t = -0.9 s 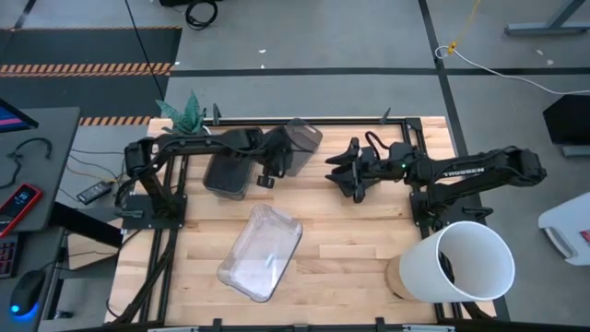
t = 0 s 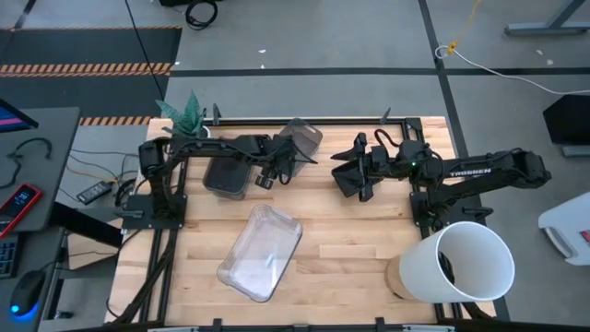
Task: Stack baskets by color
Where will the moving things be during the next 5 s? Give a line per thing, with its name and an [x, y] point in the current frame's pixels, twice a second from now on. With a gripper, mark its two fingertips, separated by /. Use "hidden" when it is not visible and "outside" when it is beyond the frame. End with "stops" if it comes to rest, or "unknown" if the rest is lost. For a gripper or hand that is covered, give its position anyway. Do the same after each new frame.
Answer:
translucent grey basket: [297, 147] [285, 143] [273, 139] [261, 135] [234, 155] [226, 165] [226, 171] stops
robot's left gripper: [283, 160]/[279, 169] [280, 161]/[277, 167] [286, 162]/[285, 162] [259, 164]/[259, 164] [231, 181]/[231, 182] [220, 190]/[220, 190] [218, 195]/[218, 196] [227, 189]/[226, 199] [250, 195]/[247, 207] [245, 203]/[242, 213] [236, 202]/[235, 209]
robot's right gripper: [332, 172]/[331, 156] [331, 172]/[330, 157] [331, 173]/[330, 157] [331, 174]/[330, 158] [331, 174]/[330, 158] [331, 174]/[330, 159] [331, 174]/[330, 159] [331, 175]/[329, 160] [340, 178]/[338, 163] [344, 177]/[342, 163] [358, 175]/[356, 162]

